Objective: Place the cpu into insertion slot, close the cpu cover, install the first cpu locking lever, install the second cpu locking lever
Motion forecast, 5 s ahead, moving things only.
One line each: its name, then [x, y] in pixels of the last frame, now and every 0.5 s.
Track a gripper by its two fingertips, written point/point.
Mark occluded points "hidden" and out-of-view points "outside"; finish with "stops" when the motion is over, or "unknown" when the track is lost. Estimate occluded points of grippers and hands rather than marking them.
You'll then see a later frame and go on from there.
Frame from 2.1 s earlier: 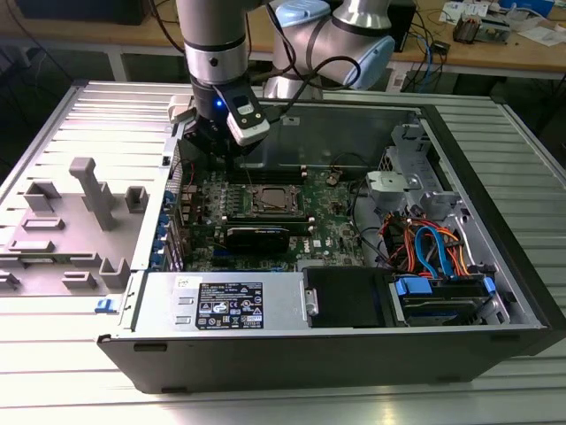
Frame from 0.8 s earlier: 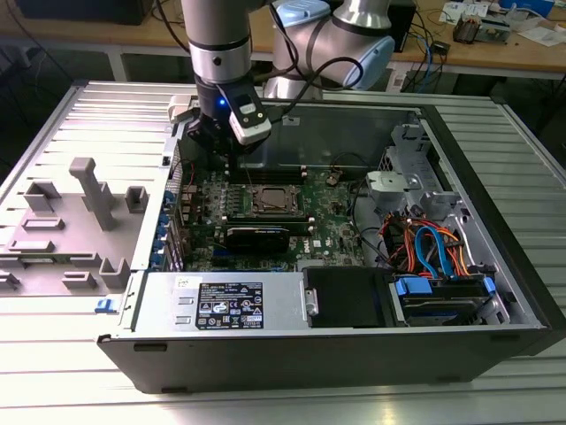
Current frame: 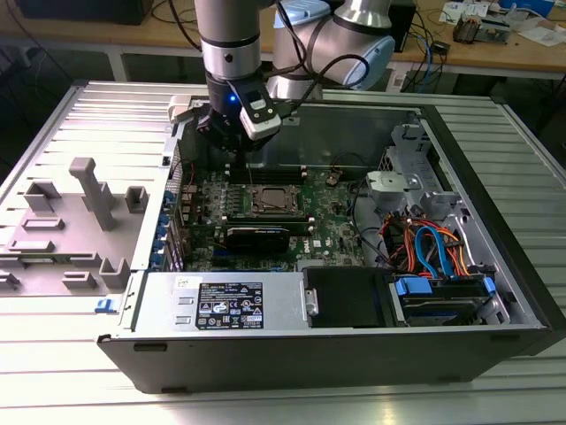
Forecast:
metal cpu locking lever: [249, 172] [263, 176] [269, 177] stops
gripper: [242, 166]/[242, 166] [252, 166]/[251, 166] [254, 166]/[254, 166] [255, 166]/[255, 166] [255, 166]/[255, 166] [256, 167]/[255, 167] [258, 171]/[258, 171] [262, 173]/[261, 173] stops

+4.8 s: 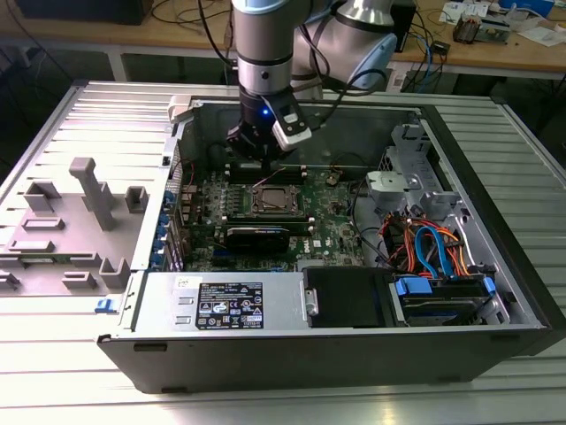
gripper: [266, 173]/[265, 173] [267, 174]/[267, 174] [269, 176]/[269, 176] [274, 177]/[274, 177] [278, 179]/[277, 179] [280, 180]/[280, 180] stops

